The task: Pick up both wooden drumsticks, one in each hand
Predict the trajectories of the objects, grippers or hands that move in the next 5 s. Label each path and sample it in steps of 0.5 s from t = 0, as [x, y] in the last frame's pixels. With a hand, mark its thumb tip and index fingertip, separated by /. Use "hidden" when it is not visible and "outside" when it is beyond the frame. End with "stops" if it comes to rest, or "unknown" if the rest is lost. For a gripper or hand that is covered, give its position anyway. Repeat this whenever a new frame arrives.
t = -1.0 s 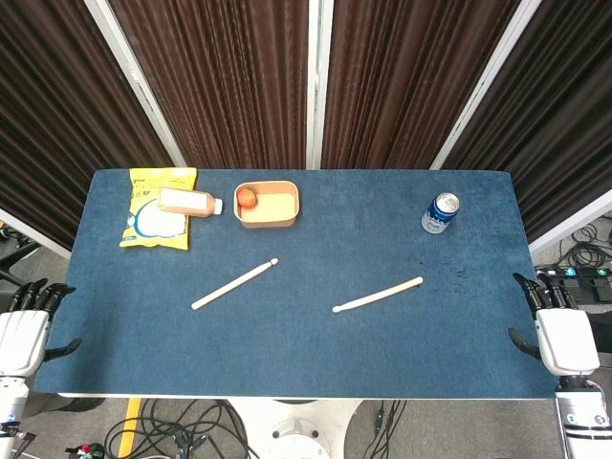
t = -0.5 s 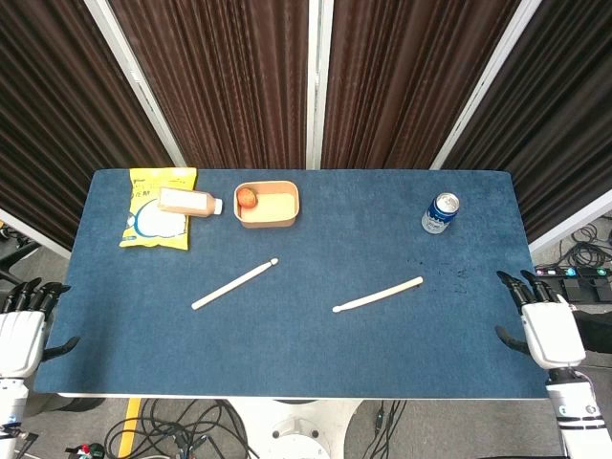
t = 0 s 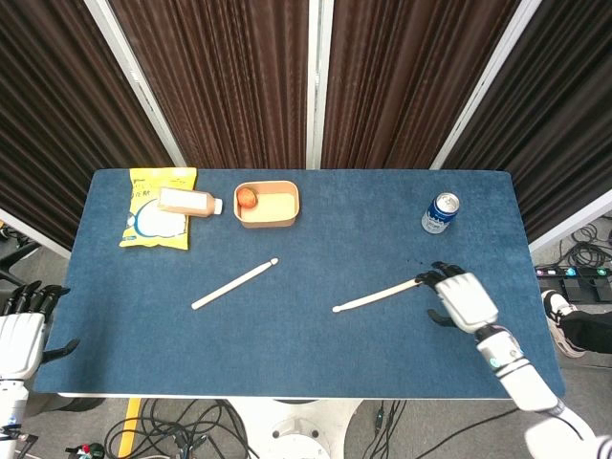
wooden drumstick: [378, 295] [378, 295] [378, 295] [377, 294] [376, 294] [376, 291] [377, 285] [400, 266] [419, 262] stops
left robot hand: [79, 339]/[70, 289] [77, 343]/[69, 292] [78, 344]/[69, 293] [78, 345]/[68, 294] [76, 346]/[67, 295] [81, 344]/[73, 292] [93, 335]/[90, 284] [147, 309]/[147, 269] [197, 306]/[200, 275] [217, 305]/[214, 283] [221, 303]/[215, 286]
right robot hand: [427, 310]/[416, 278] [405, 295]/[393, 273] [402, 294]/[393, 276] [401, 294]/[393, 277] [401, 294]/[391, 277] [402, 292]/[392, 275] [406, 289]/[396, 272] [431, 275]/[426, 259] [448, 273]/[445, 258] stops

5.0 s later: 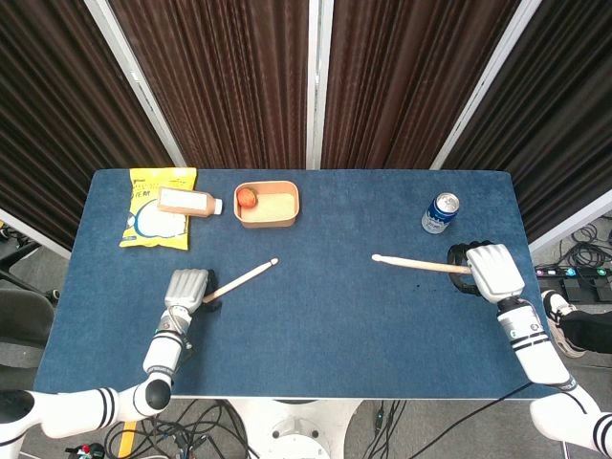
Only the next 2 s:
wooden drumstick: [423, 264] [422, 265] [424, 265] [428, 272] [376, 295]
wooden drumstick: [234, 284] [234, 282] [234, 282] [236, 275] [256, 260]
left robot hand: [221, 303]/[215, 286] [219, 301]/[216, 286] [218, 300]/[217, 286] [221, 295]/[217, 281] [233, 288]/[232, 271]
right robot hand: [450, 274]/[448, 259] [450, 275]/[448, 260] [451, 276]/[449, 261] [453, 284]/[452, 271] [398, 313]/[396, 296]

